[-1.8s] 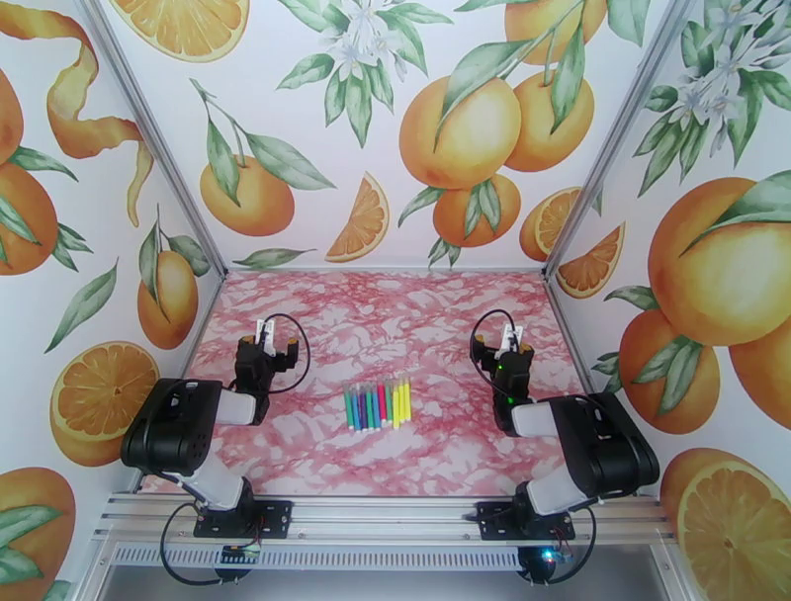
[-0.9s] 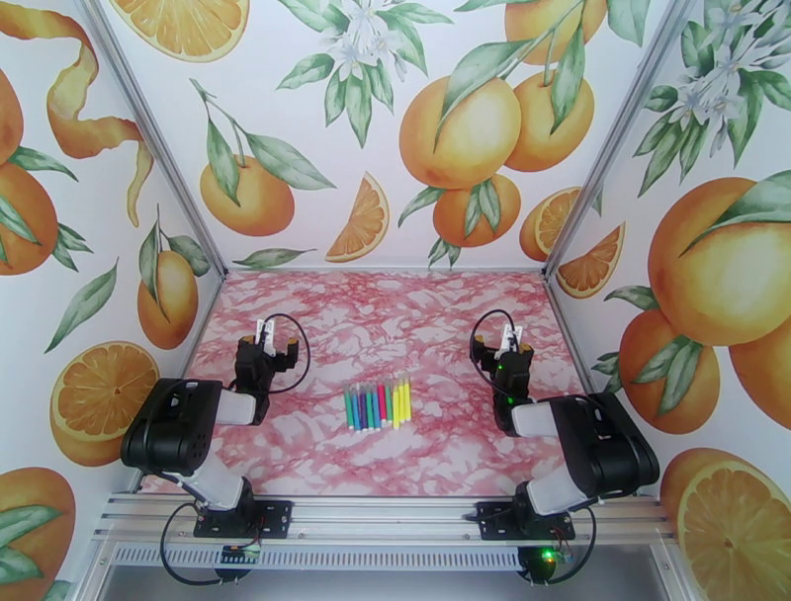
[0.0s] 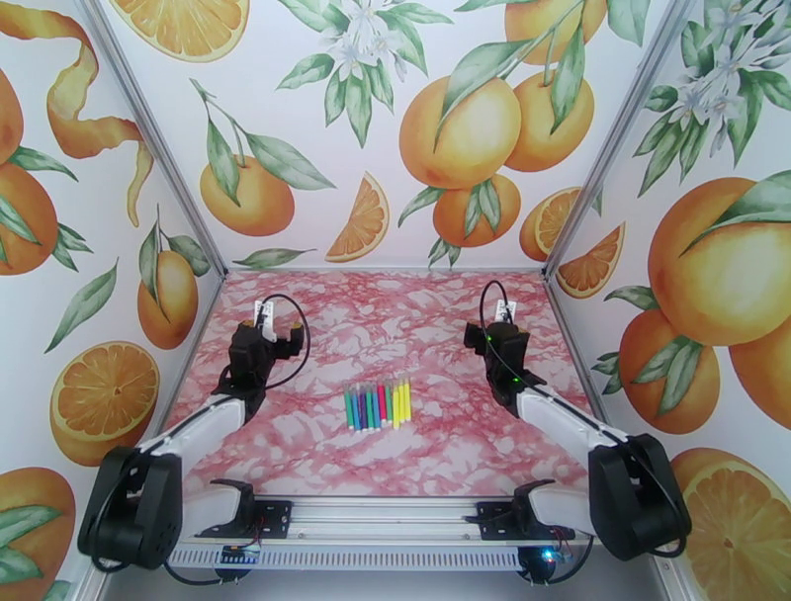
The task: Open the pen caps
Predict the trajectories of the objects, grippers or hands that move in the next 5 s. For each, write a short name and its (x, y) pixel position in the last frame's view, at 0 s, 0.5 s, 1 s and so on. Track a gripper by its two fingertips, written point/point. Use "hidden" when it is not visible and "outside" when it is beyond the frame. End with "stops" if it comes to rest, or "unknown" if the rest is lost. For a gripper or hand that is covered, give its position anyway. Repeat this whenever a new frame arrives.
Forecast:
yellow highlighter pen: (408, 401) (408, 401) (408, 401) (408, 401) (408, 401) (410, 400) (412, 399) (413, 399) (414, 398) (411, 393) (405, 380)
clear pen cap: (407, 381) (407, 381) (407, 381) (407, 381) (407, 381) hidden hidden hidden hidden hidden (394, 352)
left gripper: (246, 322)/(298, 324) (261, 334)/(311, 338) (271, 341)/(320, 346) (272, 342)/(321, 347) (273, 342)/(322, 347) (273, 343)/(323, 347) (273, 343)/(323, 347) (273, 343)/(323, 347) (273, 341)/(323, 346) (282, 336)/(329, 344) (304, 328)/(347, 342)
right gripper: (472, 322)/(524, 330) (438, 343)/(486, 344) (413, 371)/(455, 370) (408, 382)/(444, 380) (403, 392)/(432, 391) (404, 398)/(428, 397) (405, 402)/(426, 401) (408, 403)/(423, 401) (410, 403)/(420, 402) (408, 398)/(415, 397) (400, 383)/(408, 381)

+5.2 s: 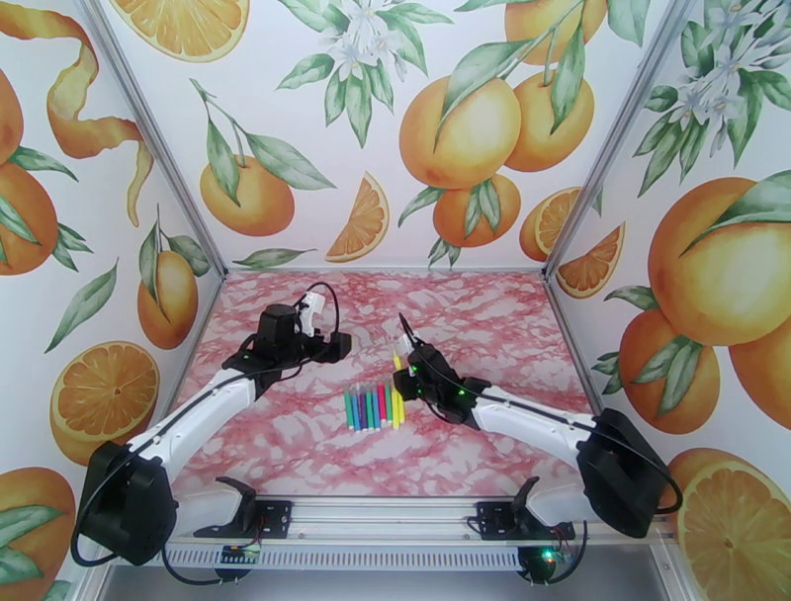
yellow highlighter pen: (402, 373) (389, 365) (384, 362) (383, 362) (382, 362) (382, 362) (386, 362) (390, 366) (395, 371) (414, 358) (440, 350)
clear pen cap: (394, 352) (379, 343) (373, 340) (372, 341) (373, 341) (374, 340) (376, 340) (373, 334) (351, 312) (339, 319) hidden
left gripper: (315, 325)/(356, 340) (331, 325)/(367, 338) (343, 326)/(376, 337) (350, 325)/(378, 335) (366, 330)/(379, 335) (376, 332)/(380, 335) (379, 333)/(383, 335) (376, 326)/(379, 329) (353, 307)/(356, 311) (336, 317)/(339, 321) (315, 327)/(319, 329)
right gripper: (397, 375)/(404, 372) (386, 367)/(393, 365) (381, 366)/(388, 362) (379, 365)/(386, 362) (377, 365)/(386, 362) (377, 364)/(386, 361) (380, 364)/(389, 361) (385, 368)/(394, 365) (390, 373)/(399, 370) (409, 362)/(418, 360) (436, 353)/(444, 352)

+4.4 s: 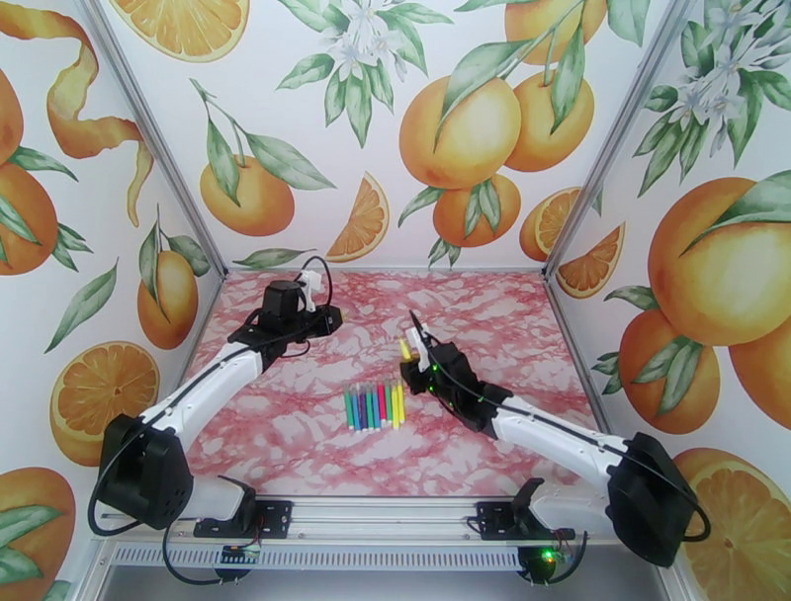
yellow highlighter pen: (409, 360) (435, 352) (461, 344) (480, 339) (484, 344) (488, 350) stops
clear pen cap: (339, 319) hidden hidden hidden hidden hidden hidden hidden (279, 346) hidden hidden
left gripper: (340, 315)/(344, 319) (319, 325)/(323, 328) (298, 334)/(302, 336) (285, 341)/(289, 343) (282, 344)/(285, 345) (277, 345)/(284, 346) (269, 345)/(286, 346) (262, 338)/(288, 339) (266, 327)/(295, 329) (280, 335)/(311, 340) (285, 337)/(318, 343)
right gripper: (404, 364)/(413, 361) (431, 355)/(439, 353) (457, 346)/(465, 346) (476, 341)/(483, 341) (480, 345)/(487, 345) (483, 348)/(492, 348) (483, 349)/(498, 349) (476, 343)/(497, 343) (449, 342)/(476, 341) (416, 374)/(443, 372) (398, 394)/(422, 392)

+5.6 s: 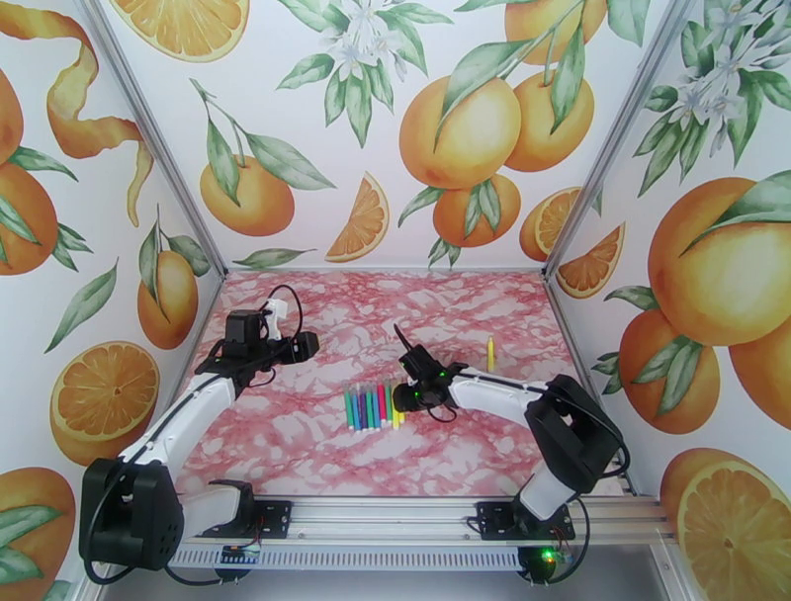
yellow highlighter pen: (402, 403) (402, 403) (404, 403) (406, 402) (406, 396) (403, 382) (390, 371) (382, 370) stops
clear pen cap: (399, 383) (399, 383) (399, 383) hidden hidden (394, 359) (380, 349) (371, 348) stops
left gripper: (284, 336)/(318, 343) (284, 336)/(318, 343) (283, 338)/(316, 344) (283, 338)/(316, 344) (291, 339)/(324, 345) (310, 341)/(341, 349) (337, 337)/(368, 348) (350, 334)/(379, 345) (356, 333)/(380, 341) (369, 338)/(377, 340) (374, 338)/(377, 341)
right gripper: (397, 402)/(419, 399) (398, 403)/(419, 401) (399, 406)/(418, 403) (401, 406)/(414, 404) (402, 400)/(409, 398) (400, 385)/(407, 383) (386, 371)/(394, 369) (377, 367)/(384, 364) stops

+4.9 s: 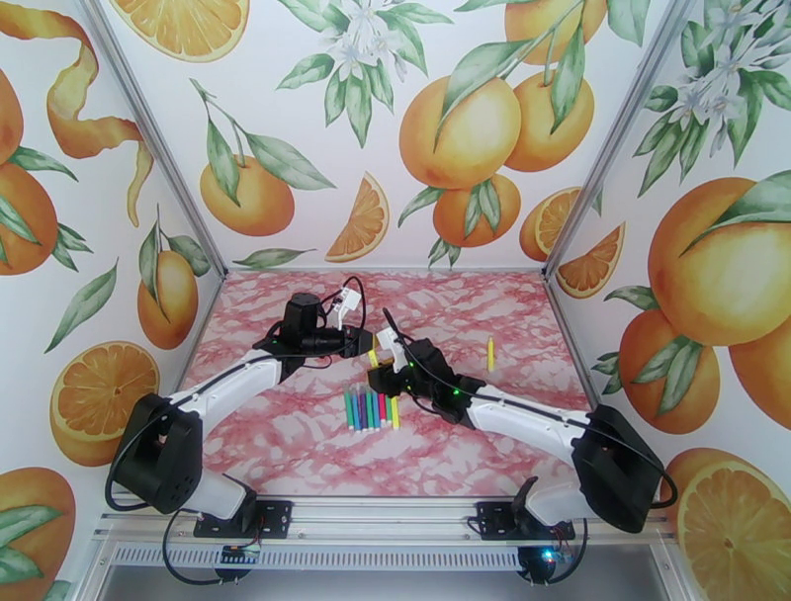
yellow highlighter pen: (378, 367) (379, 367) (385, 372) (394, 375) (425, 361) (456, 348) (471, 349) (479, 353) stops
clear pen cap: (370, 346) (370, 341) (365, 330) (353, 322) hidden hidden hidden hidden hidden hidden hidden
left gripper: (373, 339)/(377, 341) (373, 335)/(377, 337) (368, 325)/(372, 329) (355, 318)/(358, 322) (329, 329)/(332, 332) (310, 344)/(313, 346) (302, 349)/(305, 351) (297, 351)/(301, 352) (294, 352)/(300, 353) (290, 352)/(303, 354) (286, 350)/(305, 352)
right gripper: (373, 369)/(382, 366) (375, 369)/(383, 366) (382, 377)/(389, 373) (390, 380)/(398, 377) (421, 365)/(429, 362) (451, 351)/(459, 350) (466, 351)/(474, 351) (474, 354)/(481, 354) (476, 356)/(484, 356) (476, 356)/(487, 356) (467, 355)/(484, 354)

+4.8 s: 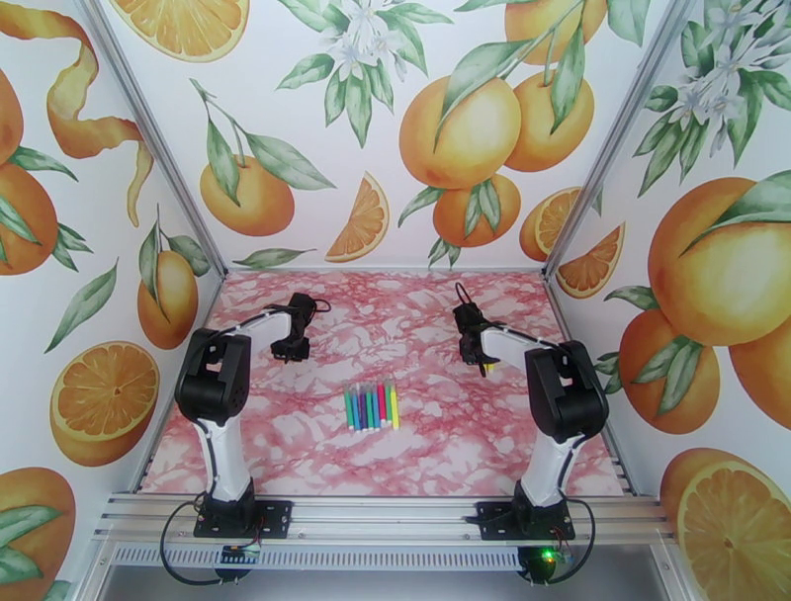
yellow highlighter pen: (395, 407) (395, 407) (395, 407) (395, 407) (395, 407) (395, 407) (398, 406) (400, 405) (402, 404) (403, 403) (404, 382)
clear pen cap: (393, 386) (393, 386) (393, 386) (393, 386) (393, 386) (393, 386) (393, 386) hidden hidden hidden (395, 361)
left gripper: (287, 351)/(305, 354) (284, 347)/(305, 350) (284, 346)/(307, 348) (289, 348)/(315, 351) (294, 348)/(321, 353) (293, 345)/(321, 350) (293, 345)/(321, 350) (293, 346)/(321, 351) (293, 347)/(322, 353) (294, 347)/(323, 354) (304, 339)/(334, 345)
right gripper: (473, 356)/(488, 356) (459, 352)/(478, 351) (437, 360)/(460, 359) (408, 384)/(432, 383) (393, 401)/(416, 398) (391, 411)/(413, 408) (393, 411)/(414, 408) (395, 410)/(411, 407) (397, 409)/(408, 406) (399, 407)/(407, 404) (399, 383)/(407, 381)

